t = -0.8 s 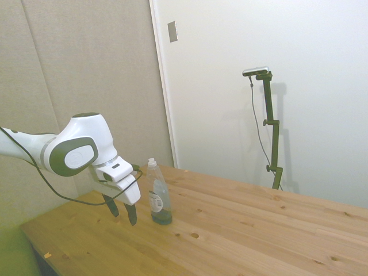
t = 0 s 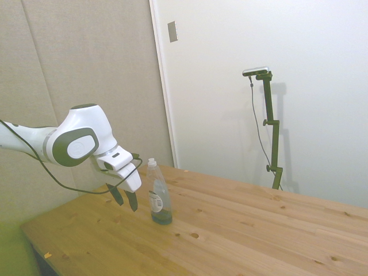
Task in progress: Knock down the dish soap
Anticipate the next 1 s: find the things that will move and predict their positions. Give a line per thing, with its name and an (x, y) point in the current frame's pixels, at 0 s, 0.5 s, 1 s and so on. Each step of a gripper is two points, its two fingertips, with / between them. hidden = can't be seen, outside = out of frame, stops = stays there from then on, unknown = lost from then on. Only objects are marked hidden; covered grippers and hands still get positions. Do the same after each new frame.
gripper: (135, 207)/(122, 201) (138, 199)/(132, 196) (144, 191)/(143, 191)

